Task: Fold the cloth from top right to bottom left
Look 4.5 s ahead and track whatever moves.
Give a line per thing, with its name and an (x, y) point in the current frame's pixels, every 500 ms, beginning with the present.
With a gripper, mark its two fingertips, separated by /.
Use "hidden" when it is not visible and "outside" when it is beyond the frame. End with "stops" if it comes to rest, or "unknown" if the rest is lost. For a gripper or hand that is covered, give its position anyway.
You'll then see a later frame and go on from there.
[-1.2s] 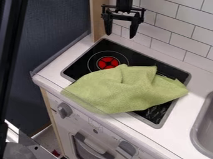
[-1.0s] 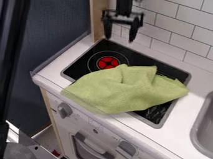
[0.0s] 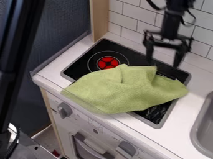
green cloth: (122, 89) (122, 89) (123, 89) (122, 89) (121, 88) (119, 86) (116, 85) (104, 80) (96, 82) (93, 84)
black robot gripper: (149, 62)/(175, 67) (164, 80)/(190, 82) (172, 88)/(190, 88) (173, 87)/(182, 87) (166, 80)/(172, 79) (152, 64)/(158, 63) (137, 47)/(144, 47) (76, 52)/(83, 51) (50, 62)/(65, 59) (42, 58)/(68, 58)

